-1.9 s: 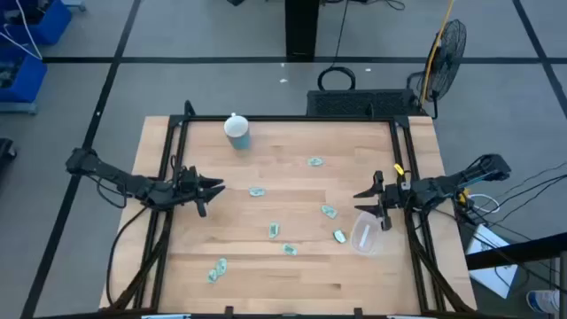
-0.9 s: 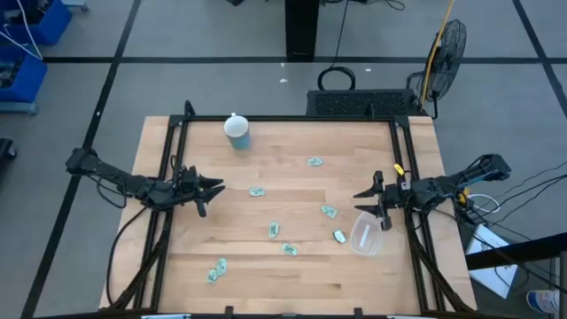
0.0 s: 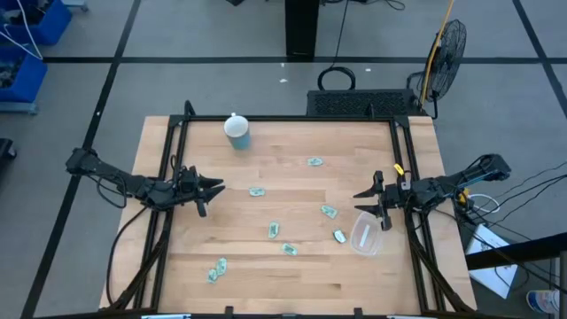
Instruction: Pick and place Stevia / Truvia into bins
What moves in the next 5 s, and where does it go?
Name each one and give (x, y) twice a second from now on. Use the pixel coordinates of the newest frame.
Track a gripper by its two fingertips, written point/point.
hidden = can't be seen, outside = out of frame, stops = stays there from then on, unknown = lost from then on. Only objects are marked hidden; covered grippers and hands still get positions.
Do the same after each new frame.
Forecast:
robot's left gripper: (223, 182)/(225, 187) (223, 182)/(225, 187) (223, 181)/(225, 187) (221, 173)/(222, 179) (214, 161)/(216, 164) (215, 163)/(218, 166) (215, 163)/(218, 166) (219, 168)/(222, 171) stops
robot's right gripper: (355, 206)/(354, 198) (355, 206)/(354, 198) (355, 206)/(354, 198) (355, 194)/(355, 185) (326, 170)/(329, 162) (315, 163)/(319, 157) (320, 160)/(322, 156) (320, 163)/(320, 163) (361, 223)/(361, 223) (368, 231)/(368, 230) (357, 236)/(356, 229)

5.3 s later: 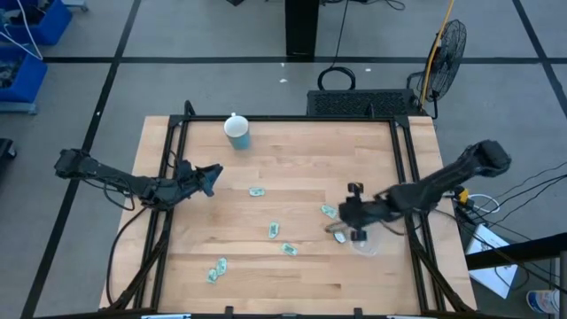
green sweetener packet: (329, 211) hidden hidden hidden hidden hidden (364, 234) stops
robot's left gripper: (220, 165)/(223, 168) (221, 166)/(223, 169) (221, 167)/(223, 169) (221, 167)/(223, 169) (221, 168)/(224, 170) (221, 167)/(224, 170) (228, 175)/(230, 178) (245, 186)/(250, 189) (246, 190)/(252, 193) (255, 190)/(255, 190) (248, 186)/(252, 189)
robot's right gripper: (338, 216)/(338, 209) (331, 213)/(331, 206) (329, 214)/(329, 210) (338, 211)/(338, 211) (373, 234)/(373, 234) (371, 232)/(371, 228) (329, 206)/(329, 201) (324, 197)/(324, 191) (325, 197)/(325, 192) (320, 202)/(321, 196) (318, 208)/(320, 196)

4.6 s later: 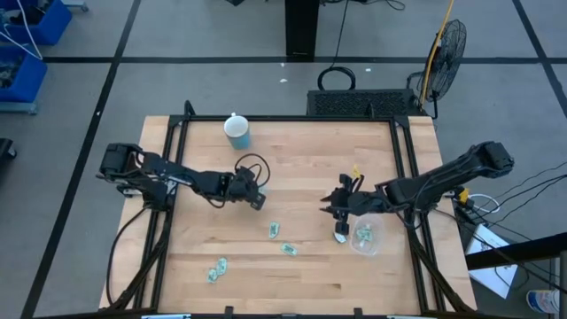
green sweetener packet: (257, 191) (257, 191) (258, 191) (269, 191) (283, 189) (283, 188) (283, 188) hidden hidden hidden hidden
robot's left gripper: (255, 189)/(255, 190) (245, 185)/(250, 189) (249, 188)/(254, 192) (257, 189)/(258, 189) (281, 186)/(281, 186) (280, 184)/(280, 184) (279, 184)/(280, 184) (282, 189)/(283, 191) (280, 188)/(284, 196) (279, 186)/(284, 194) (280, 182)/(284, 190)
robot's right gripper: (320, 208)/(320, 201) (318, 205)/(320, 193) (317, 196)/(321, 186) (317, 197)/(320, 187) (297, 194)/(299, 189) (284, 189)/(287, 184) (280, 189)/(282, 185) (282, 187)/(283, 187) (316, 204)/(316, 204) (365, 224)/(365, 224) (365, 226)/(366, 221)

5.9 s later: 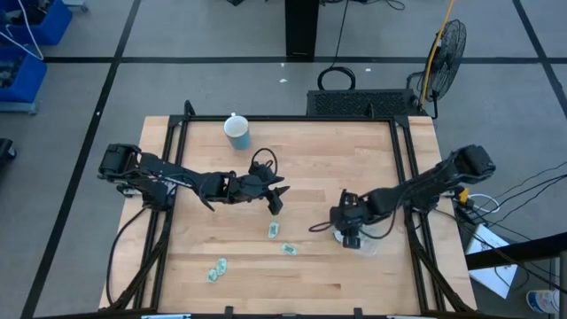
green and white sweetener packet: (339, 236) (338, 236) (339, 230) hidden hidden hidden hidden (372, 235) stops
robot's left gripper: (284, 178)/(289, 186) (284, 175)/(289, 183) (282, 176)/(287, 184) (282, 177)/(286, 185) (281, 177)/(285, 185) (283, 195)/(285, 204) (252, 227)/(254, 236) (218, 250)/(222, 258) (206, 271)/(212, 278) (207, 273)/(213, 280) (212, 270)/(213, 271)
robot's right gripper: (338, 231)/(338, 222) (336, 233)/(336, 227) (338, 223)/(338, 223) (375, 227)/(375, 227) (373, 232)/(374, 228) (334, 233)/(334, 228) (319, 219)/(319, 214) (315, 214)/(315, 207) (297, 211)/(295, 197) (293, 205)/(292, 192) (294, 211)/(292, 197)

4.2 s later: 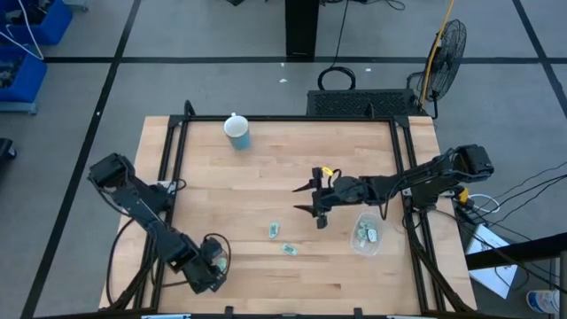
green sweetener packet: hidden hidden hidden hidden (275, 195) (278, 189) hidden hidden hidden hidden (364, 244)
green sweetener packet: (221, 266) (221, 266) (228, 265) (237, 264) stops
robot's left gripper: (210, 270)/(216, 277) (208, 271)/(213, 277) (223, 258)/(223, 258) (263, 211)/(263, 211) (274, 192)/(274, 192) (278, 187)/(279, 188) (278, 189)/(280, 196) (276, 191)/(279, 199) (277, 186)/(280, 194) stops
robot's right gripper: (294, 205)/(293, 191) (294, 210)/(291, 196) (294, 218)/(291, 205) (283, 219)/(285, 210) (276, 198)/(279, 192) (274, 190)/(276, 186) (277, 189)/(277, 189) (329, 221)/(329, 221) (367, 242)/(367, 241) (364, 247)/(364, 241) (323, 232)/(322, 223)

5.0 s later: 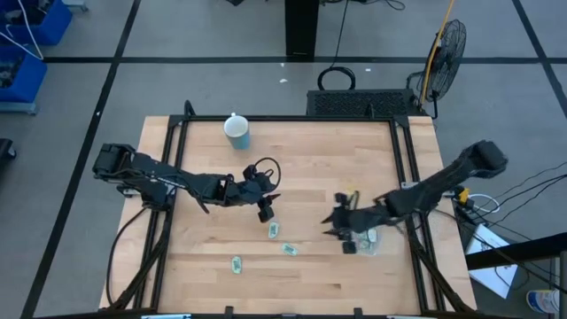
green sweetener packet: (289, 249) (289, 249) hidden hidden hidden (360, 250) (360, 250) (360, 250) (360, 250) (360, 250) hidden
robot's left gripper: (277, 186)/(280, 194) (277, 187)/(280, 195) (274, 191)/(277, 198) (273, 191)/(276, 199) (273, 189)/(276, 197) (273, 189)/(276, 197) (273, 198)/(275, 205) (245, 226)/(247, 234) (234, 236)/(236, 244) (235, 234)/(236, 242) (239, 226)/(240, 235)
robot's right gripper: (323, 232)/(322, 223) (288, 248)/(285, 238) (289, 247)/(288, 242) (337, 225)/(337, 224) (360, 244)/(360, 242) (357, 244)/(356, 236) (317, 232)/(316, 222) (279, 238)/(277, 229) (276, 226)/(274, 219) (288, 224)/(288, 224) (356, 240)/(356, 240)

